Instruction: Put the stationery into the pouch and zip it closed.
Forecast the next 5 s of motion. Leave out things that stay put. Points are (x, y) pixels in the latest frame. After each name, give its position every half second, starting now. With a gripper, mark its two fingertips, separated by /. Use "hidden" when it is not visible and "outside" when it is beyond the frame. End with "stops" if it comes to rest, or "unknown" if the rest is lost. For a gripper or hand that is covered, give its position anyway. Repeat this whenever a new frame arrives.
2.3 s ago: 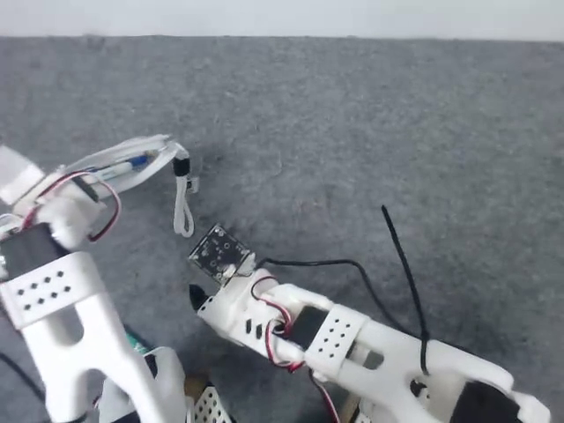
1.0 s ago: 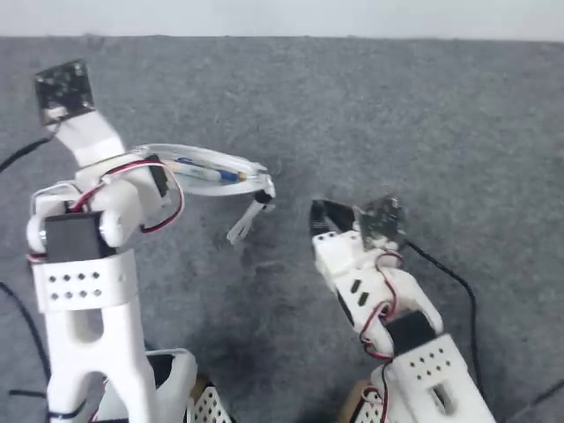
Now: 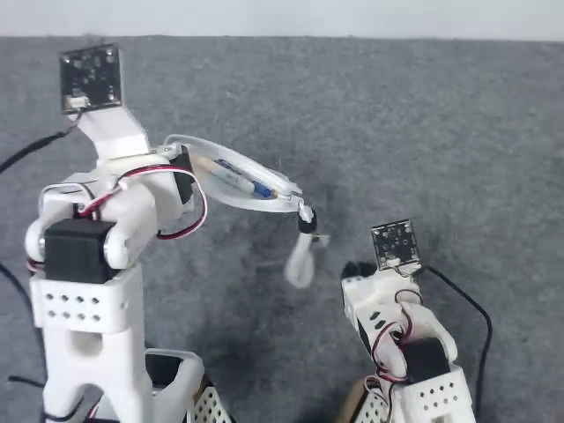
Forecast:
translucent mesh zipper pouch: (233, 176) (234, 178) (257, 191) (238, 186) (233, 182) (235, 179) (224, 177) (206, 173) (137, 162) (81, 168) (58, 168)
green and white glue stick: hidden hidden hidden (195, 286) (212, 270) (234, 251) stops
white pen with blue cap: (234, 179) (235, 181) (258, 194) (240, 195) (235, 191) (236, 187) (226, 187) (210, 183) hidden hidden hidden
left gripper: (176, 156)/(182, 158) (177, 158)/(182, 160) (203, 165)/(208, 168) (184, 164)/(189, 166) (180, 160)/(186, 162) (183, 156)/(189, 158) (171, 158)/(176, 160) (154, 155)/(159, 157) (81, 161)/(86, 162) (25, 176)/(30, 176) (4, 181)/(9, 182)
right gripper: (346, 263)/(355, 262) (353, 295)/(361, 293) (353, 295)/(361, 293) (353, 295)/(361, 293) (353, 295)/(361, 293) (353, 295)/(361, 293) (353, 295)/(361, 293) (353, 295)/(361, 293) (355, 264)/(366, 263) (311, 242)/(322, 239) (262, 238)/(280, 227)

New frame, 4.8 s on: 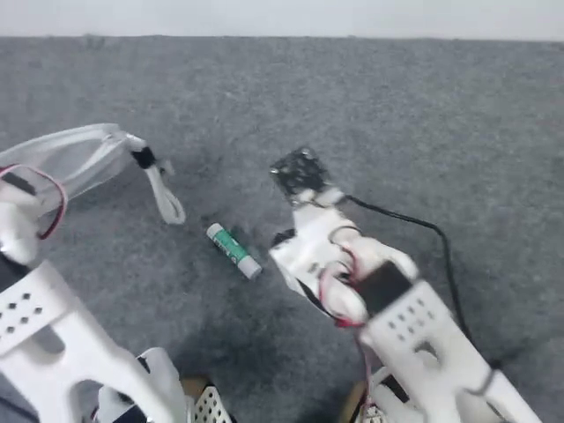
translucent mesh zipper pouch: (60, 167) (55, 171) (53, 173) (67, 168) (81, 163) (101, 159) (149, 162) (197, 166) (229, 168) (234, 169) (234, 169)
green and white glue stick: (234, 251) (234, 251) hidden hidden hidden (258, 242) (261, 229) (265, 217) (255, 196) (231, 166) (237, 153)
left gripper: (5, 180)/(11, 181) (2, 183)/(7, 184) (0, 187)/(4, 188) (14, 179)/(18, 180) (27, 171)/(32, 172) (47, 164)/(53, 165) (95, 159)/(101, 160) (143, 154)/(148, 155) (174, 151)/(180, 153) (179, 152)/(184, 153) (179, 152)/(184, 153)
right gripper: (276, 235)/(289, 229) (241, 242)/(265, 224) (219, 256)/(248, 234) (229, 251)/(253, 233) (238, 246)/(258, 231) (246, 239)/(262, 227) (246, 226)/(266, 213) (247, 213)/(269, 200) (236, 187)/(261, 175) (214, 150)/(241, 140) (220, 142)/(247, 129)

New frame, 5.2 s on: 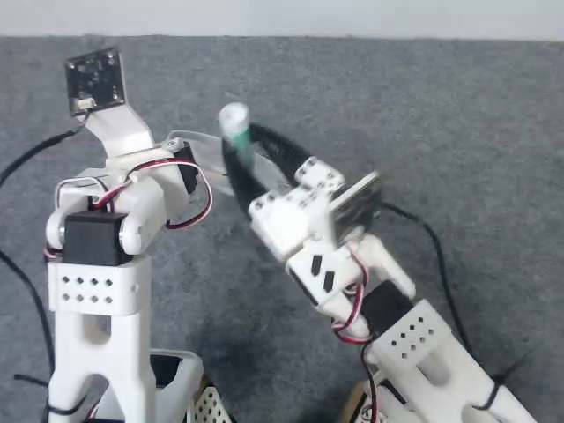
translucent mesh zipper pouch: (234, 169) (235, 171) (234, 171) (224, 168) (206, 165) (189, 165) stops
green and white glue stick: (240, 147) (242, 170) (234, 176) (211, 178) (192, 177) (173, 177) (173, 178) (173, 178) (172, 179) (171, 180) (176, 178)
left gripper: (179, 152)/(184, 153) (180, 155)/(185, 156) (180, 155)/(186, 157) (170, 154)/(176, 155) (148, 153)/(154, 155) (129, 156)/(134, 158) (128, 156)/(133, 158) (128, 156)/(133, 158) (127, 157)/(132, 158) (126, 157)/(132, 159) (128, 156)/(140, 156)
right gripper: (222, 138)/(249, 124) (219, 168)/(244, 140) (232, 180)/(262, 136) (248, 193)/(278, 147) (256, 209)/(285, 167) (254, 217)/(283, 178) (252, 210)/(277, 175) (250, 202)/(272, 174) (250, 197)/(269, 175) (251, 191)/(265, 176) (248, 199)/(259, 187)

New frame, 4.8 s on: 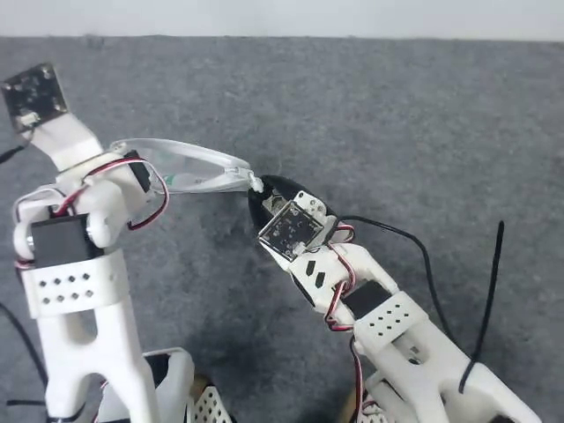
translucent mesh zipper pouch: (185, 167) (192, 169) (199, 172) (221, 183) (253, 198) (284, 213) (309, 203) (329, 180) (341, 169) (342, 173) (340, 183)
green and white glue stick: (171, 181) (183, 175) (194, 170) (222, 173) (260, 182) (298, 192) (318, 187) (336, 177) (349, 167) (349, 169) (347, 180)
white pen with blue cap: hidden hidden hidden hidden hidden (289, 199) (295, 185) hidden hidden hidden hidden
left gripper: (126, 158)/(131, 160) (131, 152)/(154, 150) (136, 147)/(177, 140) (155, 154)/(205, 154) (184, 169)/(238, 182) (212, 185)/(270, 211) (220, 194)/(281, 223) (218, 195)/(280, 223) (223, 193)/(283, 221) (232, 193)/(288, 223) (243, 196)/(295, 229)
right gripper: (251, 188)/(263, 176) (243, 215)/(253, 203) (236, 242)/(244, 229) (232, 258)/(239, 245) (230, 267)/(238, 253) (229, 275)/(237, 261) (246, 254)/(255, 242) (270, 222)/(282, 210) (289, 206)/(302, 195) (294, 211)/(308, 201) (292, 225)/(307, 215)

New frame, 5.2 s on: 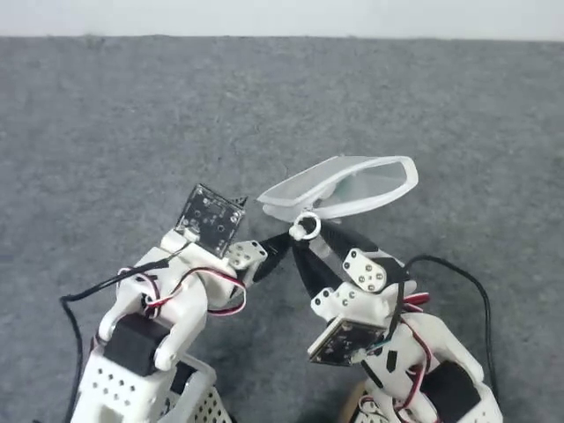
translucent mesh zipper pouch: (339, 187) (342, 198) (341, 211) (341, 216) (334, 203) (325, 186) (323, 180) (323, 178) (322, 177) (321, 174) (319, 172)
left gripper: (248, 197)/(297, 231) (258, 201)/(301, 238) (270, 207)/(305, 251) (280, 208)/(301, 252) (292, 212)/(301, 233) (295, 211)/(301, 216) (293, 208)/(301, 214) (293, 206)/(301, 212) (293, 204)/(301, 210) (293, 201)/(301, 208) (294, 199)/(302, 207)
right gripper: (292, 231)/(306, 220) (293, 252)/(307, 241) (295, 267)/(308, 257) (293, 276)/(305, 266) (296, 268)/(308, 257) (302, 233)/(317, 223) (312, 206)/(330, 194) (320, 191)/(339, 178) (326, 185)/(344, 172) (333, 177)/(351, 161) (341, 169)/(359, 150)

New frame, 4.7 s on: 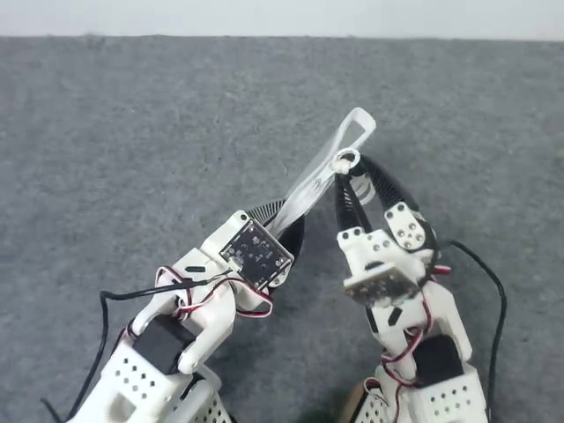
translucent mesh zipper pouch: (320, 173) (319, 171) (320, 170) (319, 168) (319, 167) (319, 165) (323, 165) (323, 158) (290, 156) (246, 128) (249, 140)
left gripper: (293, 200)/(301, 207) (294, 198)/(302, 206) (295, 198)/(303, 206) (294, 198)/(302, 205) (294, 197)/(301, 205) (293, 197)/(301, 205) (295, 197)/(303, 204) (290, 193)/(299, 202) (256, 175)/(266, 181) (219, 164)/(233, 171) (224, 174)/(262, 186)
right gripper: (337, 172)/(354, 154) (344, 167)/(362, 147) (350, 163)/(369, 142) (354, 147)/(374, 129) (356, 140)/(377, 122) (367, 124)/(385, 110) (380, 101)/(397, 87) (377, 95)/(395, 81) (385, 116)/(432, 104) (357, 134)/(409, 112) (362, 135)/(413, 115)

